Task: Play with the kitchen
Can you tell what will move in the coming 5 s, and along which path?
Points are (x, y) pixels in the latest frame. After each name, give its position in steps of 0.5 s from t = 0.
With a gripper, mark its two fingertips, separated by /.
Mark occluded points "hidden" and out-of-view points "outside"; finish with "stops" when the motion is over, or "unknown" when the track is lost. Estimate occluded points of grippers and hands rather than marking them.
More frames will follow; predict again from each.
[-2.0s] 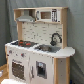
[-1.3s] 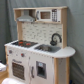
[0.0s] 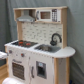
gripper: (2, 51)/(8, 53) (2, 48)/(8, 49) (4, 43)/(10, 44) (6, 39)/(12, 40) (9, 35)/(15, 37) (12, 32)/(18, 33) (14, 28)/(20, 29) (18, 25)/(24, 25) (22, 23)/(28, 23) (24, 22)/(30, 22) (27, 22)/(34, 22)

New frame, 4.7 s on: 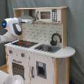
gripper: (24, 21)/(31, 21) (29, 21)/(35, 22) (32, 21)/(39, 22) (34, 19)/(40, 20) (34, 19)/(41, 19) (34, 18)/(40, 18) (37, 18)/(37, 18) (37, 18)/(37, 18) (36, 18)/(36, 18) (36, 19)/(36, 19) (35, 19)/(35, 19)

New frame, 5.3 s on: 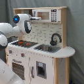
gripper: (35, 19)/(35, 19) (34, 19)/(34, 19) (31, 19)/(38, 19) (22, 14)/(30, 14) (17, 11)/(25, 12) (14, 9)/(21, 11) (12, 8)/(20, 10) (12, 7)/(20, 9) (11, 6)/(19, 8) (9, 5)/(17, 8) (8, 5)/(16, 8)

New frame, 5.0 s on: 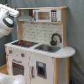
gripper: (8, 5)/(16, 8) (8, 5)/(15, 9) (8, 6)/(15, 10) (9, 6)/(16, 11) (9, 7)/(16, 12) (10, 7)/(15, 13) (10, 6)/(15, 12) (12, 5)/(17, 12) (16, 5)/(20, 13) (19, 6)/(23, 13) (20, 6)/(24, 13)

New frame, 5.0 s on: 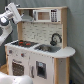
gripper: (20, 6)/(24, 13) (21, 6)/(24, 13) (22, 7)/(25, 14) (25, 8)/(27, 16) (27, 13)/(27, 13) (30, 14)/(30, 14) (37, 17)/(37, 17) (37, 18)/(37, 18) (37, 19)/(37, 19) (38, 19)/(38, 19) (38, 19)/(38, 19)

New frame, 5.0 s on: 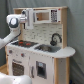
gripper: (38, 19)/(38, 19) (39, 20)/(39, 20) (40, 19)/(40, 19) (39, 19)/(39, 19) (38, 19)/(38, 20) (36, 14)/(37, 23) (29, 11)/(30, 19) (19, 11)/(21, 19) (12, 16)/(15, 24) (7, 21)/(11, 28) (3, 26)/(7, 33)

